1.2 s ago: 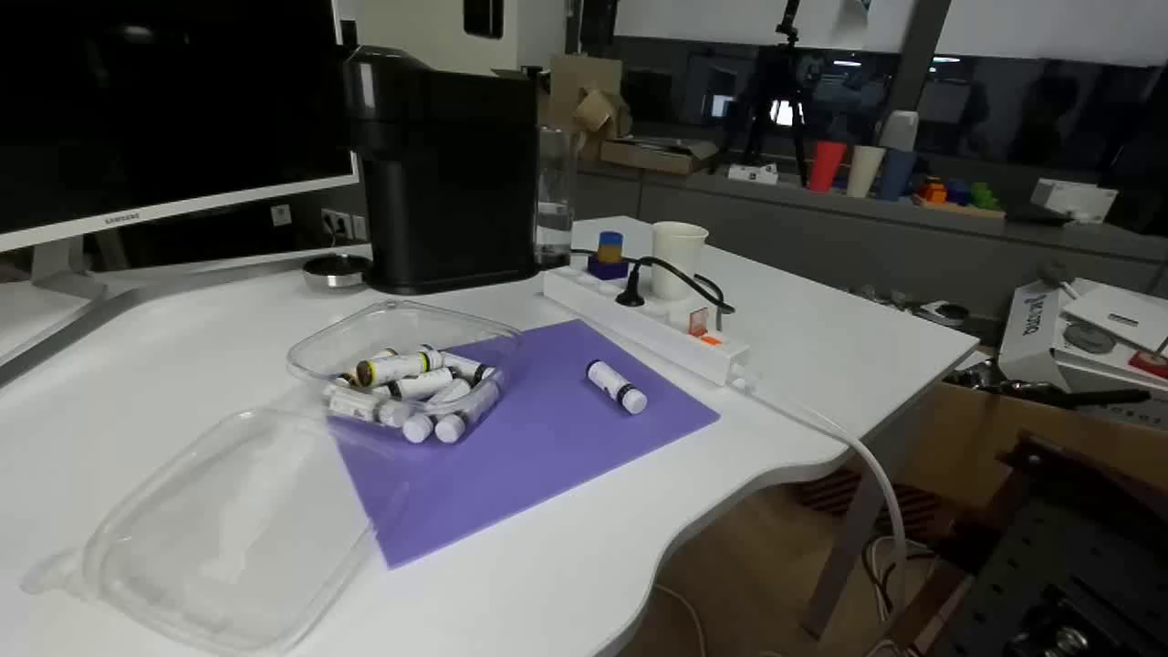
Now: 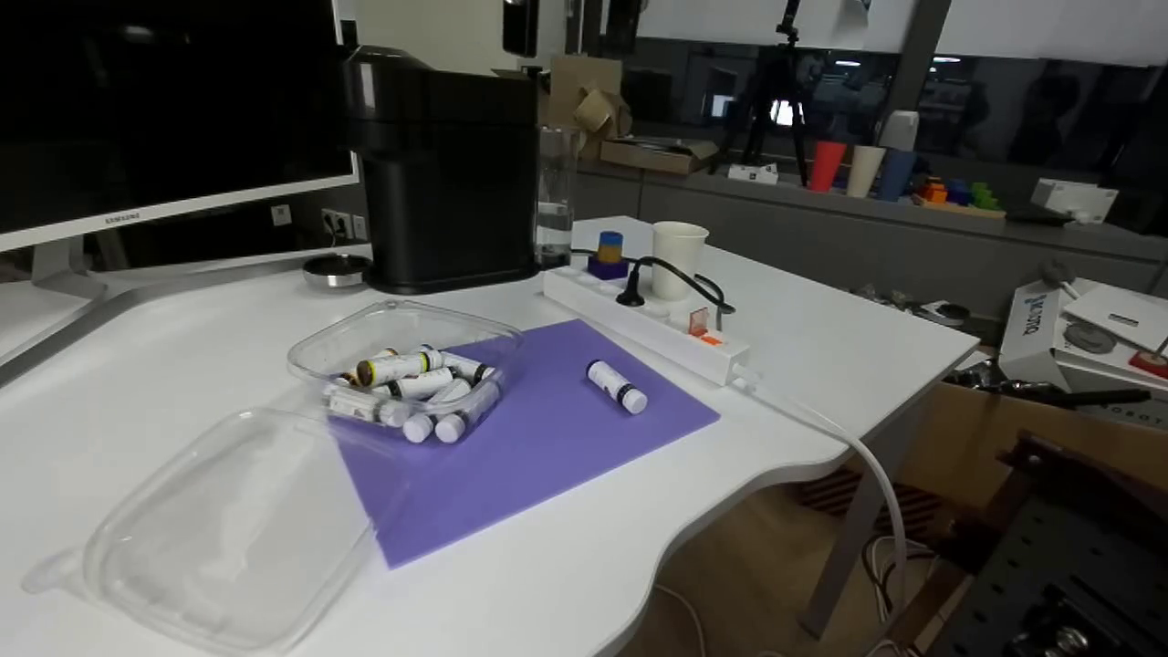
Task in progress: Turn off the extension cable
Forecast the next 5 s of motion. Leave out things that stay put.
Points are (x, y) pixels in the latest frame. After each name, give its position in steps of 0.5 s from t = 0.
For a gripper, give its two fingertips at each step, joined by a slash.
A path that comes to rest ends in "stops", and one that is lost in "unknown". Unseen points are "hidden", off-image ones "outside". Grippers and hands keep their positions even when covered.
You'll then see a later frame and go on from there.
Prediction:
black two-finger gripper: (518, 53)/(617, 49) (620, 155)/(694, 137) (671, 227)/(726, 215) (700, 276)/(726, 267) (714, 303)/(725, 297) (707, 316)/(716, 311) (704, 325)/(713, 321) (716, 331)/(725, 327) (719, 336)/(728, 332) (711, 339)/(720, 334) (704, 341)/(713, 336)

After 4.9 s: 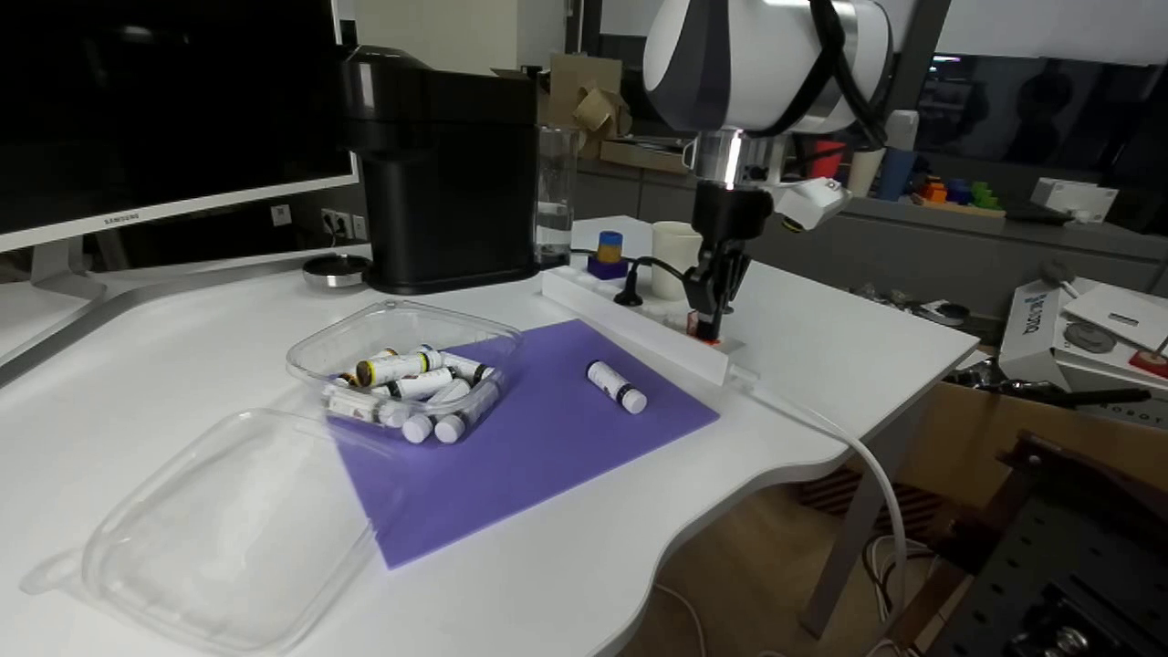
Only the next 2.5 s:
black two-finger gripper: (704, 341)/(714, 336) (702, 341)/(711, 338) (695, 341)/(704, 338) (689, 280)/(723, 275) (683, 218)/(741, 212) (679, 177)/(754, 170)

